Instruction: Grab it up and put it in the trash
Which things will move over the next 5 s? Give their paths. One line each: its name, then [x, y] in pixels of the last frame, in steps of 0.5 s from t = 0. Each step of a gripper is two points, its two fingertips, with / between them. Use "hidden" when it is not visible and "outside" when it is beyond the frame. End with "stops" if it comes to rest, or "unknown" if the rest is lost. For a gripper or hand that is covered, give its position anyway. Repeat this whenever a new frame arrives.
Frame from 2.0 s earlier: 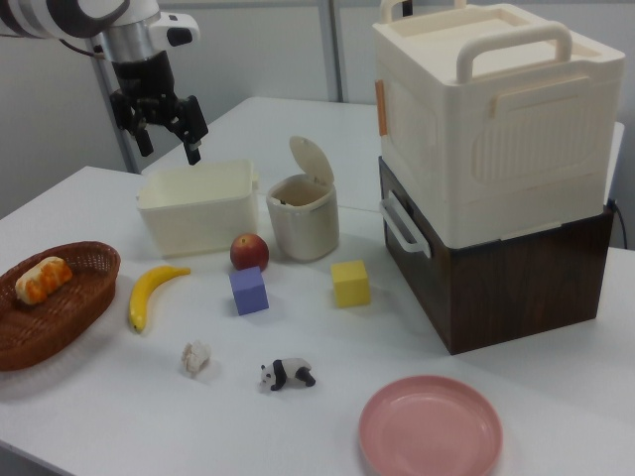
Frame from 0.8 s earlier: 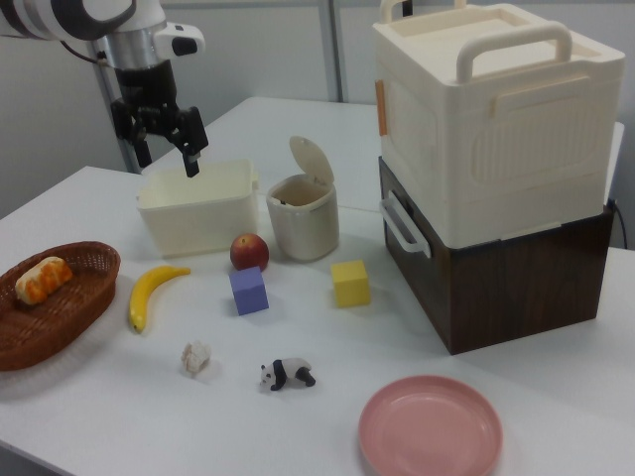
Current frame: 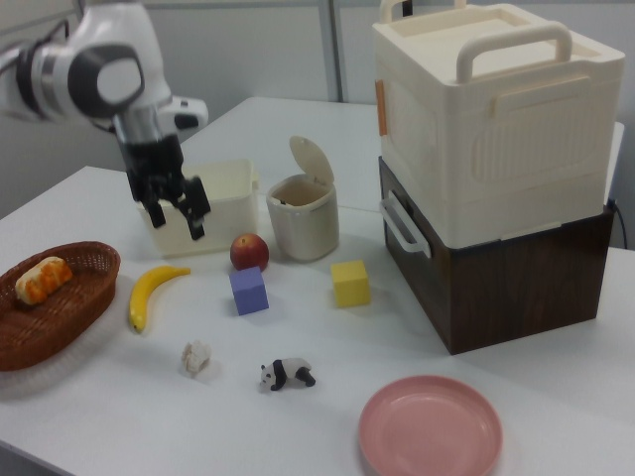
crumpled white paper ball: [195, 357] [195, 357] [195, 357] [195, 357] [195, 357] [199, 357] [203, 358] [210, 343] [224, 291] [242, 251] [263, 219]
gripper: [199, 240]/[163, 229] [189, 310]/[155, 297] [193, 329]/[160, 314] [214, 345]/[181, 331] [219, 355]/[186, 343] [223, 359]/[188, 348] [215, 365]/[201, 361] [214, 358]/[207, 356] [232, 296]/[225, 294] [241, 256]/[236, 254] [259, 223]/[254, 221]

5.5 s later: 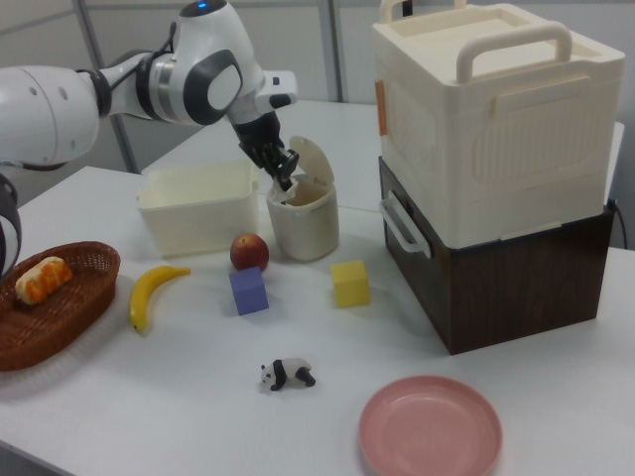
crumpled white paper ball: [284, 188] [302, 184] [311, 183] [306, 187] [301, 191] hidden hidden hidden hidden hidden hidden
gripper: [288, 189]/[283, 187] [306, 185]/[301, 183] [315, 183]/[311, 181] [303, 181]/[298, 179] [304, 192]/[299, 190] [315, 193]/[288, 185] [328, 191]/[295, 182] [328, 190]/[290, 193] [293, 186]/[249, 190] [252, 192]/[207, 188] [245, 199]/[202, 192]

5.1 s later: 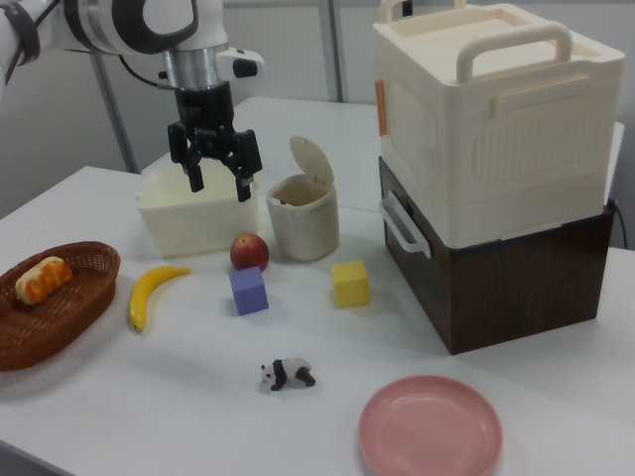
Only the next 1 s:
gripper: [245, 200]/[201, 192] [247, 187]/[203, 176] [241, 191]/[195, 179]

